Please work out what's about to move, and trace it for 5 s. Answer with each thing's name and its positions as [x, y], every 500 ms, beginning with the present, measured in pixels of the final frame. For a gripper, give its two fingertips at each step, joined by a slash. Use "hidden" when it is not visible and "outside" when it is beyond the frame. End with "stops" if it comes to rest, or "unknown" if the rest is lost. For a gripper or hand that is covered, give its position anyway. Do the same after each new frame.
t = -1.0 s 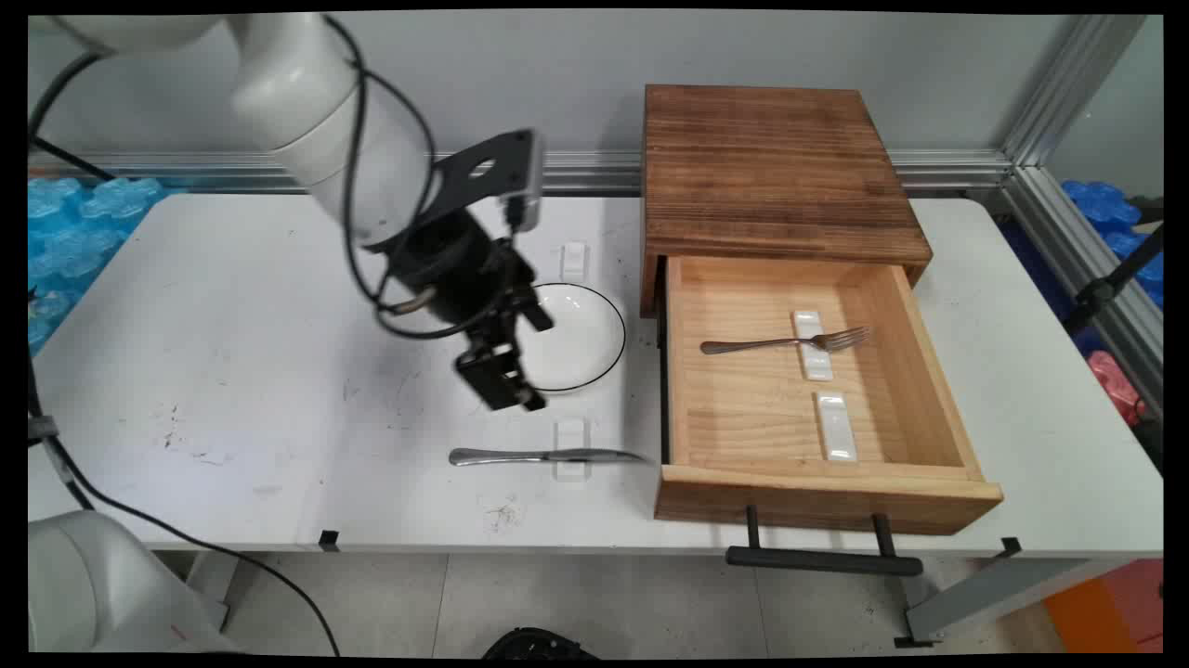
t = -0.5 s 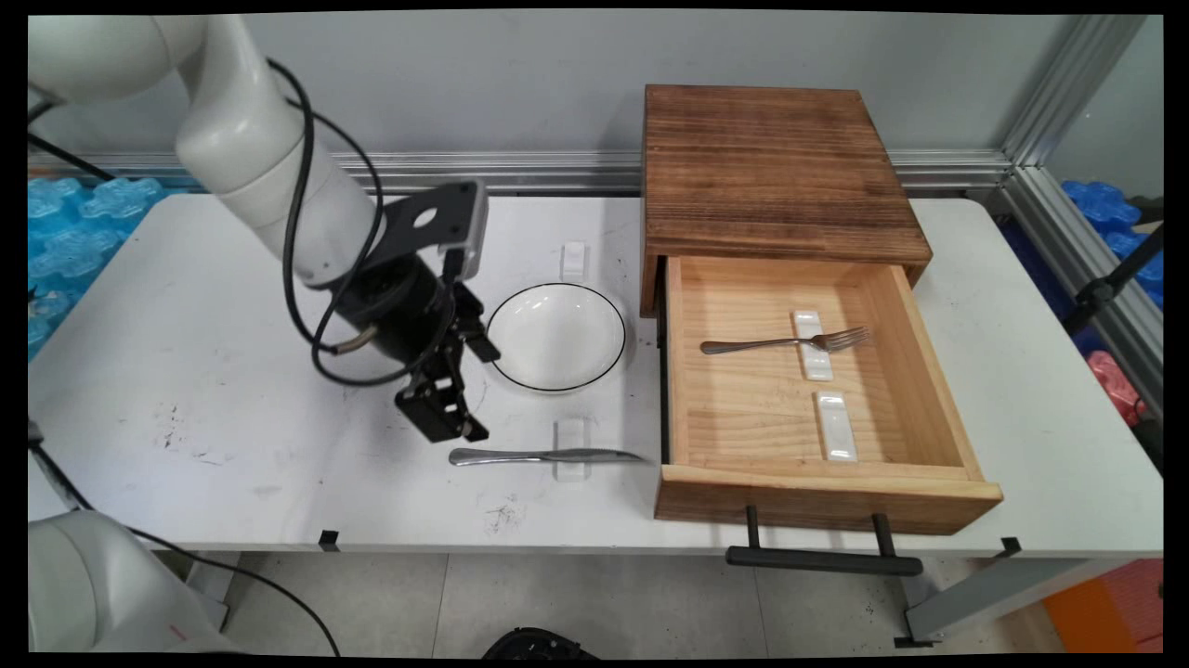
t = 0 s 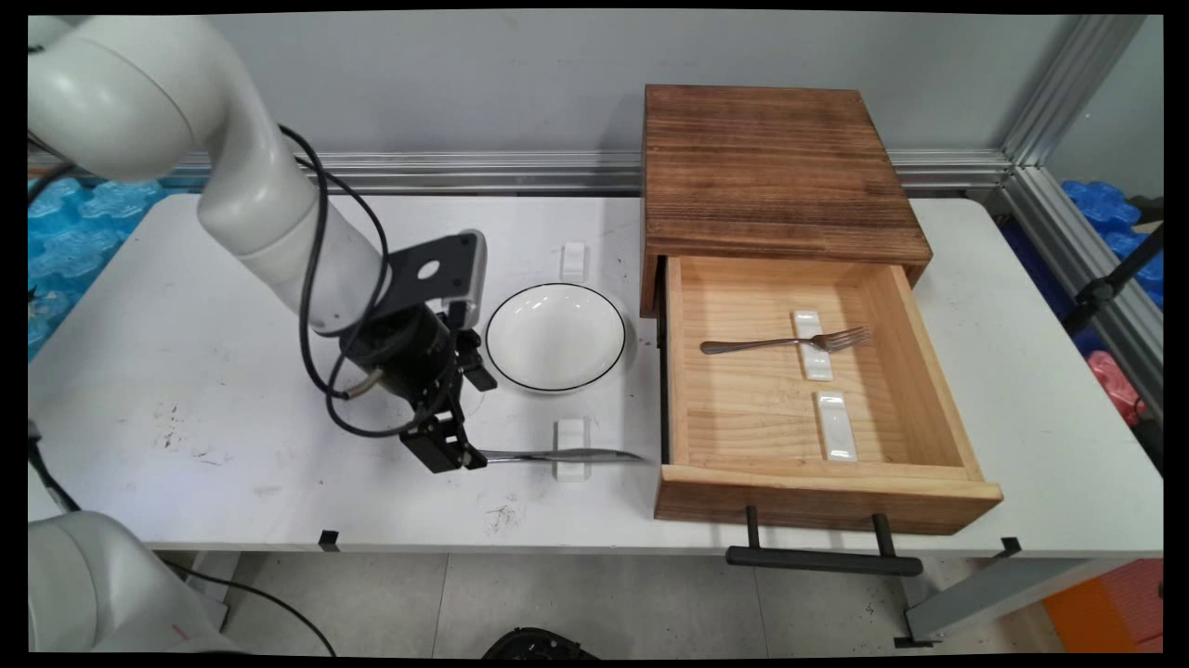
silver table knife: [550, 456] [550, 456] [550, 456] [550, 456] [550, 456] [550, 456] [550, 456] [550, 458] [547, 458] [540, 446] [529, 432]
robot gripper: [483, 462]/[492, 386] [498, 469]/[505, 394] [514, 476]/[517, 401] [521, 482]/[524, 407] [522, 487]/[526, 410] [521, 488]/[528, 412] [528, 488]/[535, 412] [535, 467]/[539, 448] [535, 464]/[538, 451] [529, 454]/[532, 441] [518, 440]/[522, 427]

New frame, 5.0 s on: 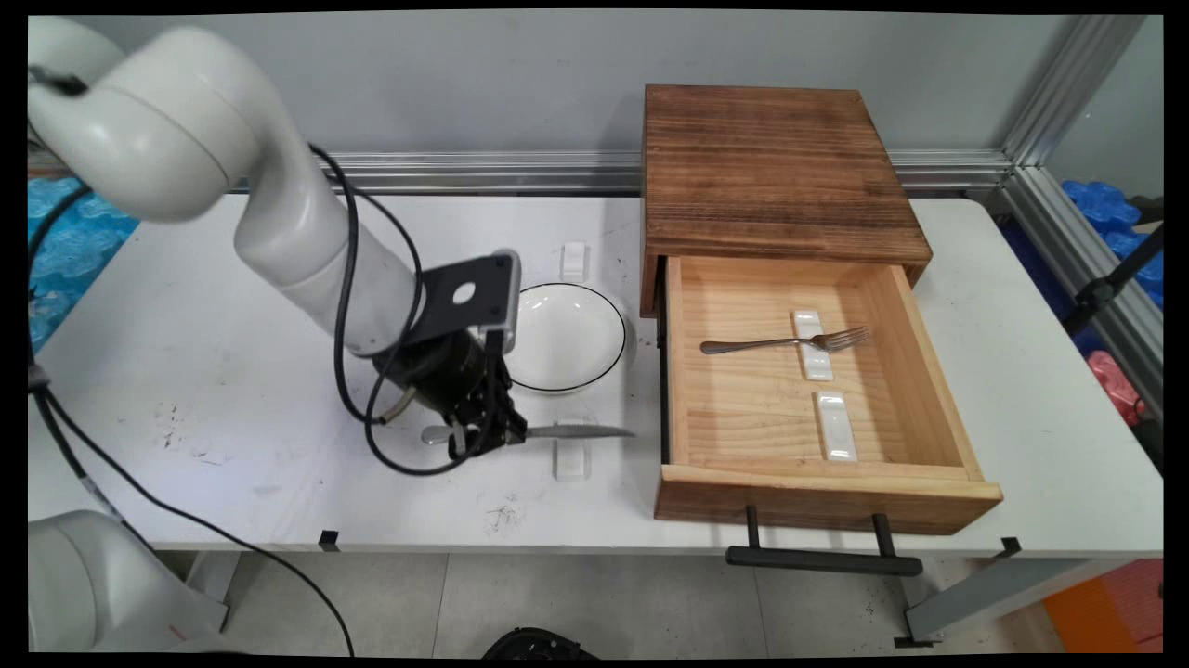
silver table knife: [529, 432] [552, 394] [614, 353] [703, 343] [777, 361] [805, 374] [816, 384] [817, 399] [811, 412] [806, 423] [803, 430]
robot gripper: [518, 440]/[522, 427] [539, 401]/[543, 388] [600, 360]/[602, 347] [685, 350]/[686, 336] [756, 369]/[754, 355] [784, 381]/[782, 368] [797, 392]/[795, 379] [800, 406]/[798, 393] [796, 420]/[794, 407] [797, 429]/[795, 416] [799, 434]/[797, 421]

